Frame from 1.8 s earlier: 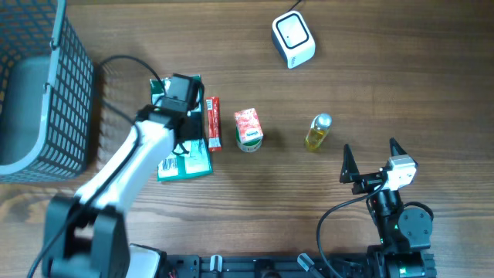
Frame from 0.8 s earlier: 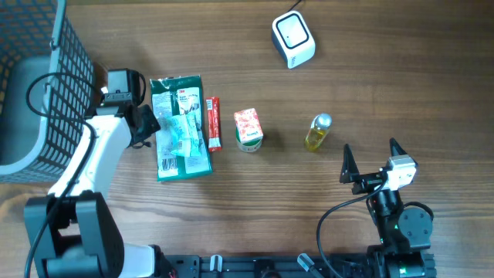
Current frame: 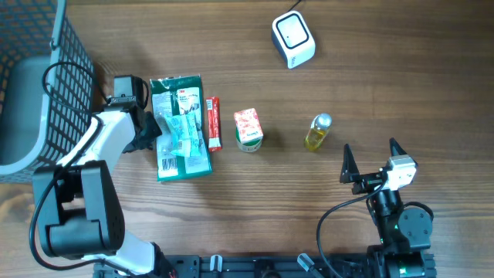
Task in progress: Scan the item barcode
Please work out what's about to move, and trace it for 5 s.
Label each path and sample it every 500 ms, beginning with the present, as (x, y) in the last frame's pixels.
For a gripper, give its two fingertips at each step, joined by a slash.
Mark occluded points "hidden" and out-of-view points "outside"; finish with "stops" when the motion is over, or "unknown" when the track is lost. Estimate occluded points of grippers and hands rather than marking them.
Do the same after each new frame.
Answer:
green glove package: (181, 128) (181, 128) (181, 128) (186, 128) (195, 126) stops
small light teal packet: (183, 135) (183, 135) (184, 135) (189, 135) (197, 134) stops
red stick sachet: (214, 124) (214, 124) (214, 124) (216, 124) (225, 124) stops
robot's left gripper: (141, 140)/(144, 138) (144, 137)/(147, 136) (157, 135)/(159, 134) (169, 131)/(169, 130) (169, 127)/(173, 126) (137, 106)/(170, 93) stops

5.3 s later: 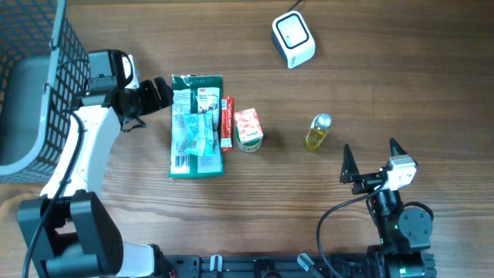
robot's right gripper: (347, 146)/(389, 140) (347, 146)/(389, 140) (347, 146)/(389, 140) (335, 151)/(363, 146) (349, 140)/(381, 132) (319, 121)/(348, 131) (342, 112)/(380, 133) (319, 112)/(357, 128) (308, 120)/(346, 132) (306, 118)/(342, 130) (305, 116)/(341, 128)

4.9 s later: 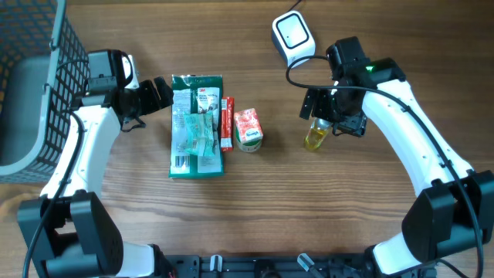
robot's right gripper: (305, 116)/(341, 128) (305, 116)/(341, 128) (306, 116)/(340, 128) (308, 118)/(339, 129) (304, 120)/(335, 131) (305, 120)/(335, 131) (305, 120)/(335, 131) (305, 121)/(335, 131) (306, 123)/(332, 132) (308, 128)/(330, 137) (306, 127)/(331, 136)

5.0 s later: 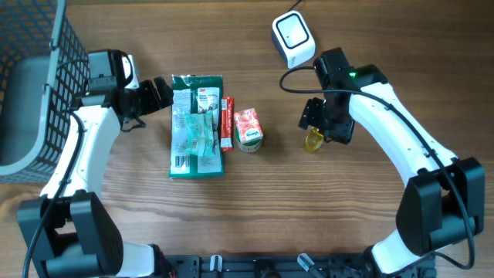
yellow bottle with silver cap: (316, 134) (316, 134) (316, 134) (315, 134) (310, 135) (310, 134) (306, 126) (284, 120) (258, 127) stops
robot's right gripper: (306, 127)/(331, 137) (308, 125)/(328, 133) (310, 126)/(326, 133) (306, 126)/(329, 135) (300, 131)/(323, 139) (302, 128)/(321, 135) (323, 111)/(335, 116) (276, 117)/(283, 116) (270, 122)/(275, 122) stops

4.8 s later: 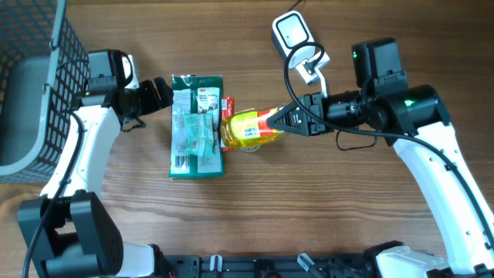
yellow bottle with silver cap: (258, 127) (258, 127) (297, 130) (315, 129) (314, 126) (311, 119) (312, 74) hidden (298, 28) (299, 29) hidden
robot's right gripper: (270, 122)/(275, 122) (270, 122)/(275, 122) (298, 130)/(309, 132) (316, 125)/(329, 127) (314, 121)/(327, 123) (312, 115)/(325, 118) (317, 64)/(331, 65) (291, 36)/(304, 31) (292, 30)/(301, 21) (290, 36)/(299, 29) (296, 46)/(306, 38)

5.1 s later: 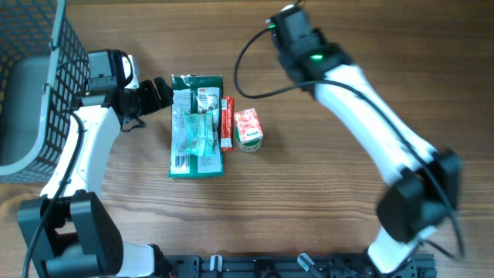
yellow bottle with silver cap: hidden (382, 106) (386, 127) (387, 131) stops
pink tissue pack: (248, 125) (248, 125) (248, 125) (248, 125) (248, 125) (248, 125) (248, 125) (248, 127) (264, 120) (278, 130) (282, 136)
robot's right gripper: (307, 50)/(318, 43) (378, 103)/(391, 106) (373, 120)/(410, 133) (375, 89)/(415, 104) (254, 96)/(291, 95) (236, 113)/(260, 111) (244, 116)/(258, 115) (253, 127)/(262, 126) (272, 117)/(272, 117) (286, 134)/(286, 134) (282, 138)/(298, 138)

